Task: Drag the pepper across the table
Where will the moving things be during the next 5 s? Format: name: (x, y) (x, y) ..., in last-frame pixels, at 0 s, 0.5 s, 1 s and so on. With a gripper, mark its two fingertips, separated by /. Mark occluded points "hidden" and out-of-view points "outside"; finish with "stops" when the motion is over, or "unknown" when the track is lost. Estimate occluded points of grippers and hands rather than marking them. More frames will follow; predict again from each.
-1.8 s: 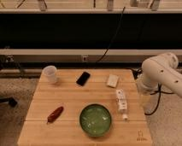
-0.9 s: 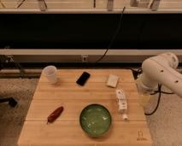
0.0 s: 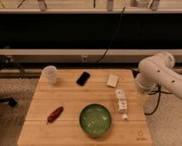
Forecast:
robot's right gripper: (137, 106)/(131, 85) (130, 105)/(123, 85) (122, 105)/(112, 86) (115, 105)/(104, 87) (109, 105)/(96, 88) (104, 105)/(91, 89) (99, 106)/(84, 91) (92, 107)/(77, 93) (86, 107)/(69, 95) (80, 110)/(62, 99) (76, 112)/(58, 102)

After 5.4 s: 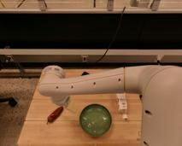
robot's right gripper: (75, 114)/(55, 106) (71, 117)/(52, 111) (69, 119)/(49, 115) (69, 120)/(49, 117) (68, 123)/(48, 121) (67, 125)/(47, 123) (68, 127)/(48, 125) (68, 128)/(48, 127) (67, 129)/(49, 128) (64, 129)/(55, 129) (63, 123)/(61, 123)

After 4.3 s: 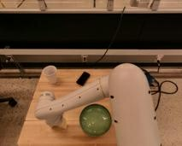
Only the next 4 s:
robot's right gripper: (65, 129)/(52, 129) (62, 127)/(59, 127) (65, 121)/(63, 121) (71, 117)/(69, 117) (75, 116)/(73, 116) (78, 116)/(77, 115) (79, 114)/(78, 114) (78, 113)/(76, 112) (78, 112)/(77, 112)

